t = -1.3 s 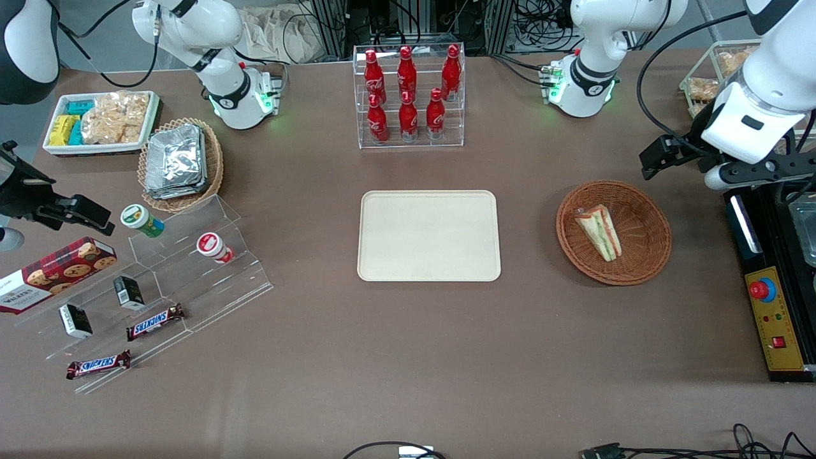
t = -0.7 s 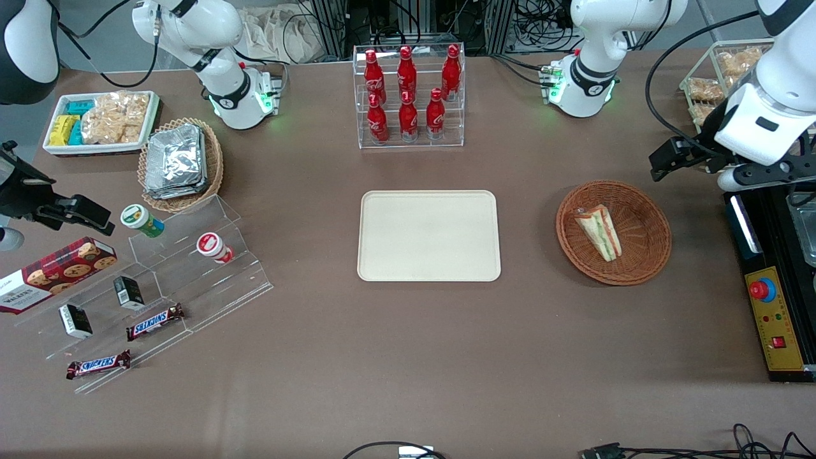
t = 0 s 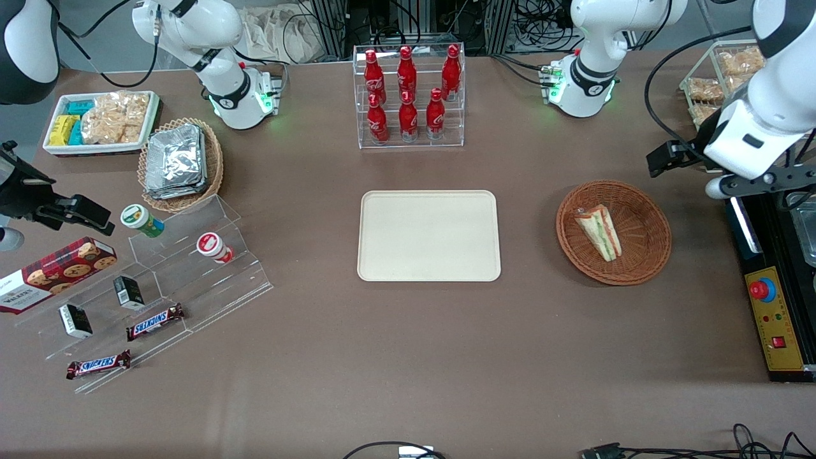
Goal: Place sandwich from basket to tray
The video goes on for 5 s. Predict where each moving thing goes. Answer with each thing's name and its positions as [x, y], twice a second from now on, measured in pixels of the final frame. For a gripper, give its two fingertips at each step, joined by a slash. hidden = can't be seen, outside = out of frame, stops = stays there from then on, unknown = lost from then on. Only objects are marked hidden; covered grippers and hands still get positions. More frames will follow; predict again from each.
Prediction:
wrapped triangular sandwich: [599, 233] [599, 233] [599, 233] [599, 233] [599, 233] [599, 233] [604, 226] [628, 199] [609, 180] hidden hidden
gripper: [653, 173]/[704, 165] [633, 177]/[676, 165] [613, 203]/[649, 191] [596, 234]/[627, 220] [585, 238]/[616, 224] [585, 236]/[607, 226] [596, 228]/[607, 223] [628, 197]/[636, 194] [625, 164]/[636, 162] [516, 173]/[526, 174] [476, 202]/[484, 203]

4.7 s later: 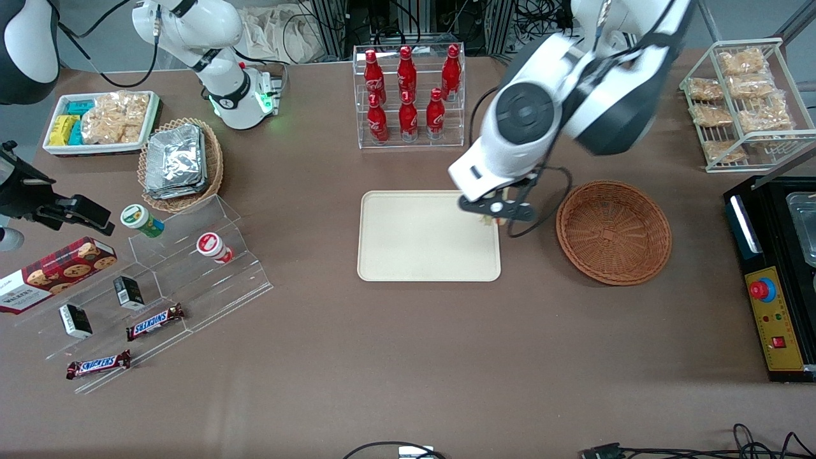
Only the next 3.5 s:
gripper: [493, 183]/[502, 184] [477, 210]/[485, 211] [472, 229]/[479, 229] [475, 238]/[483, 238] [465, 239]/[494, 238] [489, 241]/[526, 237] [553, 211]/[599, 206] [659, 177]/[710, 174]

